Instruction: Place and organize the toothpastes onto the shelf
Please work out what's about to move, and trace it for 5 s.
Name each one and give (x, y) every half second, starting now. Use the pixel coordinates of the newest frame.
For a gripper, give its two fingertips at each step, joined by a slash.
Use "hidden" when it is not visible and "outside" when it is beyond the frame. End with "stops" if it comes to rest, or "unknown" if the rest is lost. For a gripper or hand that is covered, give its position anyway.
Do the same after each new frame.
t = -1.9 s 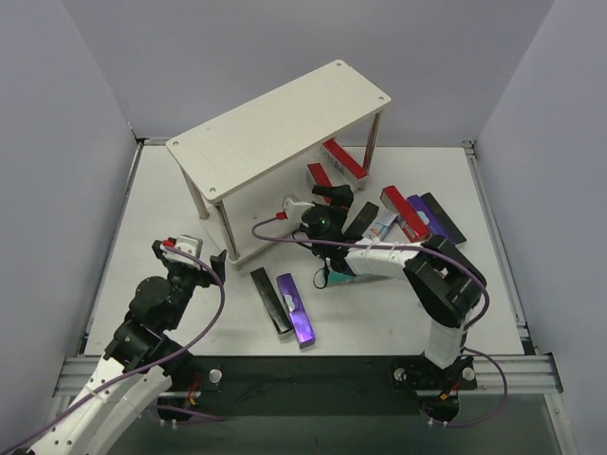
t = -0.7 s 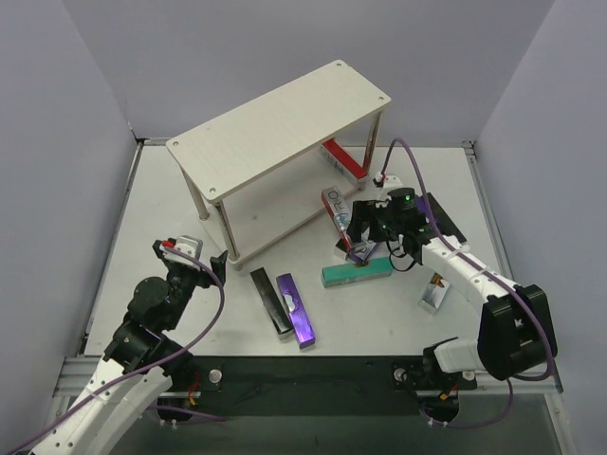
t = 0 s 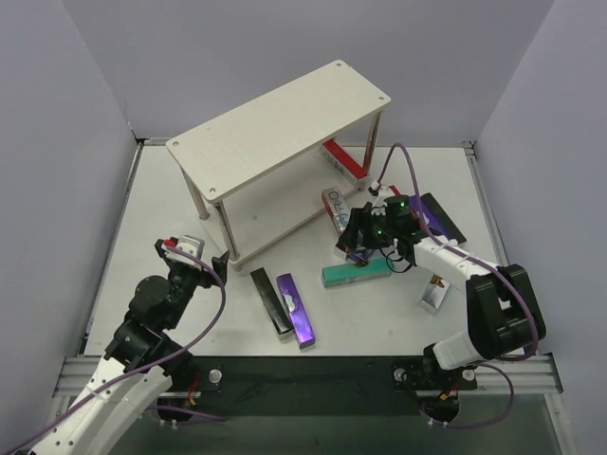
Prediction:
red toothpaste box: (339, 216) (337, 212) (333, 195) (327, 185) stops
robot's right gripper: (340, 239)/(358, 239) (341, 241)/(351, 238) (343, 220)/(353, 213) (339, 206)/(343, 197) (335, 203)/(338, 192) (331, 211)/(336, 197) (328, 217)/(336, 195) (332, 215)/(355, 199) (333, 221)/(357, 215) (330, 212)/(351, 207) (333, 202)/(343, 199)

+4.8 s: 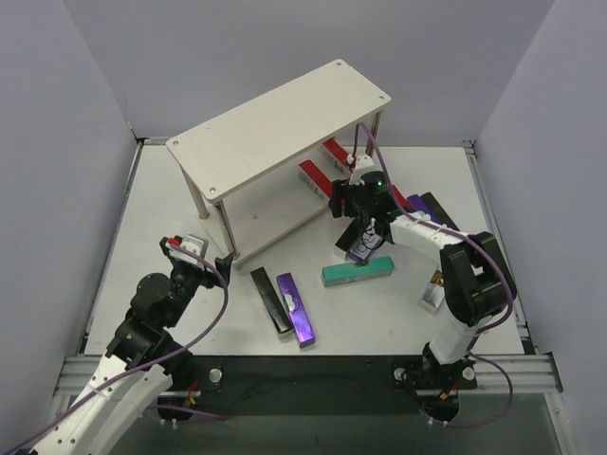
red toothpaste box: (322, 186) (326, 180) (329, 174) (332, 169) stops
robot's right gripper: (330, 203)/(347, 199) (340, 195)/(350, 192) (341, 184)/(350, 181) (342, 181)/(352, 178) (338, 181)/(355, 178) (346, 184)/(358, 183) (344, 196)/(352, 196) (341, 188)/(348, 188) (344, 191)/(356, 191) (403, 206)/(428, 215) (405, 224)/(428, 238)

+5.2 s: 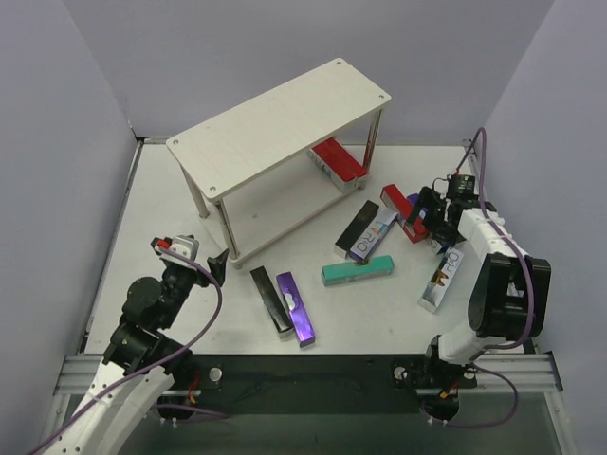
red toothpaste box: (404, 214) (404, 215) (404, 216) (405, 223) (405, 223) (404, 224) (397, 234) (396, 243) (396, 245) (395, 248) (392, 255)
teal toothpaste box: (358, 272) (358, 272) (358, 272) (358, 272) (358, 272) (358, 272) (358, 272) (354, 276) (353, 277) (350, 277) (342, 277)
robot's left gripper: (192, 238)/(227, 250) (194, 238)/(229, 251) (194, 238)/(229, 251) (194, 238)/(229, 251) (194, 238)/(229, 251) (195, 238)/(230, 251) (205, 240)/(238, 256) (207, 240)/(239, 257) (208, 240)/(240, 257) (220, 244)/(250, 260) (257, 248)/(284, 269)
robot's right gripper: (406, 224)/(430, 236) (401, 216)/(426, 223) (383, 216)/(406, 216) (376, 226)/(398, 229) (395, 209)/(418, 212) (397, 219)/(411, 221) (392, 229)/(404, 231) (393, 229)/(413, 235) (389, 223)/(408, 229) (388, 224)/(399, 229) (393, 233)/(404, 239)

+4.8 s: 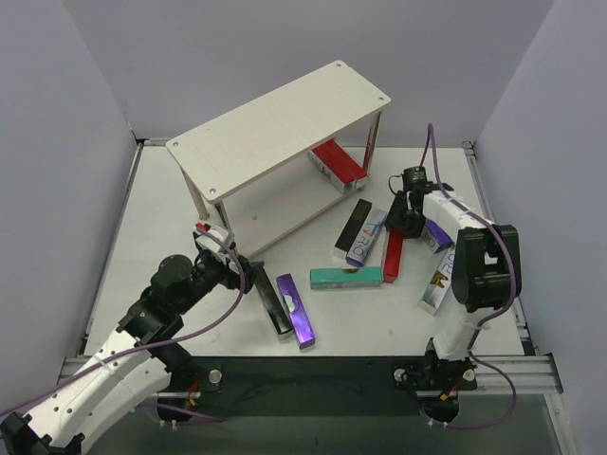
red toothpaste box: (394, 251) (391, 260) (390, 263) (389, 261) (388, 262) (365, 263) (333, 271) (326, 280) (325, 284) (323, 285) (321, 273)
teal toothpaste box: (346, 278) (337, 276) stops
robot's left gripper: (235, 243)/(264, 261) (289, 255)/(315, 280) (353, 260)/(375, 292) (375, 263)/(394, 294) (376, 266)/(386, 282) (361, 269)/(370, 285) (320, 265)/(325, 282) (312, 283)/(312, 301) (314, 282)/(313, 301) (311, 284)/(310, 303) (290, 247)/(300, 284)
robot's right gripper: (389, 230)/(400, 235) (398, 234)/(408, 241) (392, 245)/(401, 254) (390, 250)/(398, 259) (388, 254)/(396, 263) (384, 241)/(405, 257) (371, 252)/(391, 245) (357, 293)/(366, 264) (348, 297)/(351, 274) (343, 300)/(343, 286) (344, 292)/(346, 279)

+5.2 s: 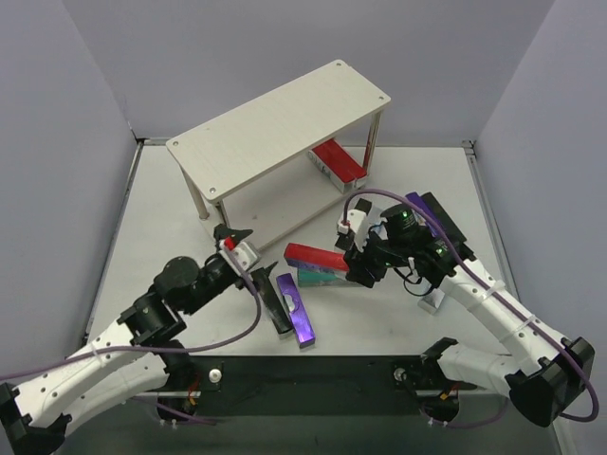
red toothpaste box: (319, 260) (320, 203) (317, 175) (317, 174) (317, 174) (317, 174) (317, 174) (317, 174) (316, 174) (316, 173) (314, 168)
robot's left gripper: (252, 230)/(278, 261) (178, 232)/(217, 239) (160, 230)/(200, 232) (161, 228)/(201, 231) (163, 227)/(203, 230) (167, 227)/(207, 231) (169, 227)/(209, 232) stops
robot's right gripper: (346, 275)/(351, 264) (334, 223)/(343, 216) (323, 194)/(333, 189) (320, 191)/(337, 183) (323, 194)/(334, 189) (320, 200)/(330, 194) (331, 202)/(340, 200) (330, 203)/(336, 201) (328, 199)/(335, 199) (314, 193)/(320, 192) (297, 188)/(302, 187)

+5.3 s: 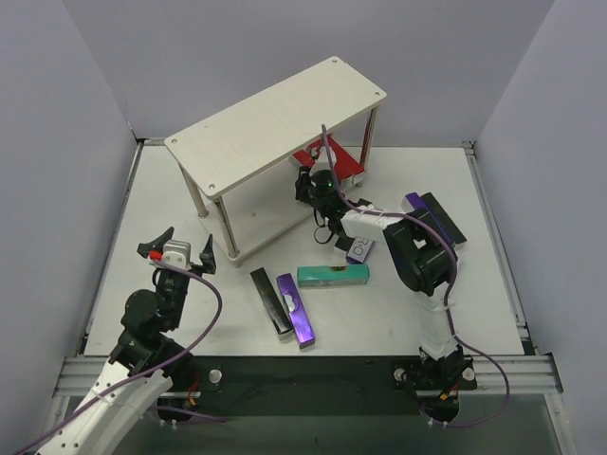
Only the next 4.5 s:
purple toothpaste box: (296, 310) (296, 310) (296, 310) (296, 310) (296, 310) (296, 310) (296, 310) (299, 307) (298, 306) (311, 261)
robot's right gripper: (297, 182)/(304, 181) (308, 181)/(317, 182) (301, 182)/(313, 184) (314, 184)/(338, 184) (342, 228)/(373, 224) (312, 327)/(340, 311) (290, 343)/(315, 325) (309, 341)/(325, 330) (303, 336)/(317, 325) (318, 305)/(328, 297)

